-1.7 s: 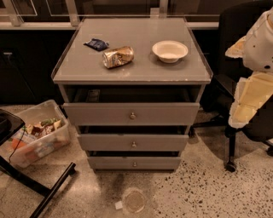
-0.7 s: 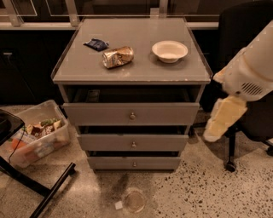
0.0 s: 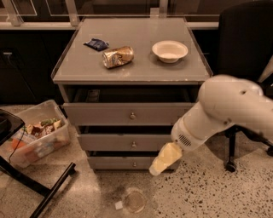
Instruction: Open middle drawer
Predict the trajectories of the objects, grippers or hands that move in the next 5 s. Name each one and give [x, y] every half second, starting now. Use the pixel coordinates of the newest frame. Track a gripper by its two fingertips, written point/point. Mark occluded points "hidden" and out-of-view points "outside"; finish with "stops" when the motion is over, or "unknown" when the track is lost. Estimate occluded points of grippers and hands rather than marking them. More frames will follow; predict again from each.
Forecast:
robot gripper: [153, 173]/[176, 121] [150, 172]/[175, 123] [146, 171]/[171, 128] [143, 171]/[166, 134] [139, 169]/[161, 142] [134, 156]/[158, 133] [132, 151]/[154, 129] [130, 151]/[150, 129] [129, 153]/[147, 133] [133, 149]/[144, 136] [138, 151]/[143, 142]

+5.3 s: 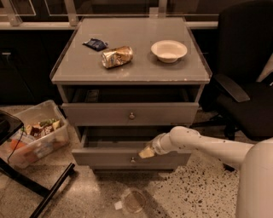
gray drawer with metal knob: [132, 147] [132, 146] [132, 146] [132, 146] [132, 147] [132, 149] [133, 151] [132, 153] stops
robot gripper: [140, 155]/[144, 146] [140, 153]/[145, 144] [140, 153]/[145, 144] [139, 156]/[147, 143] [136, 167]/[151, 146] [138, 172]/[151, 151] [144, 168]/[150, 158] [145, 170]/[150, 161] [145, 172]/[151, 162] [142, 177]/[152, 162] [141, 184]/[153, 162]

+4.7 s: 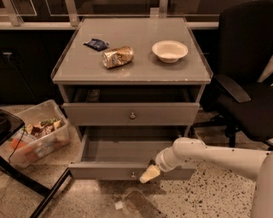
robot gripper: [141, 181]/[153, 161] [141, 185]/[153, 163] [140, 186]/[154, 163] [141, 184]/[153, 163] [144, 180]/[152, 164] [147, 175]/[152, 165] [148, 174]/[151, 165] [149, 174]/[151, 165] [148, 177]/[152, 168] [146, 183]/[153, 169] [143, 195]/[155, 169]

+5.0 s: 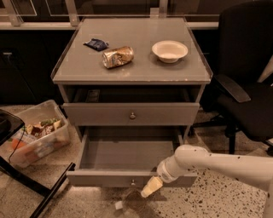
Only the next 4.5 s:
robot gripper: [143, 195]/[155, 169] [143, 194]/[159, 163] [145, 184]/[158, 159] [147, 171]/[154, 155] [150, 158]/[151, 152] [154, 158]/[154, 155] [153, 163]/[153, 160] [152, 166]/[152, 163] [151, 169]/[156, 159] [151, 172]/[160, 155]

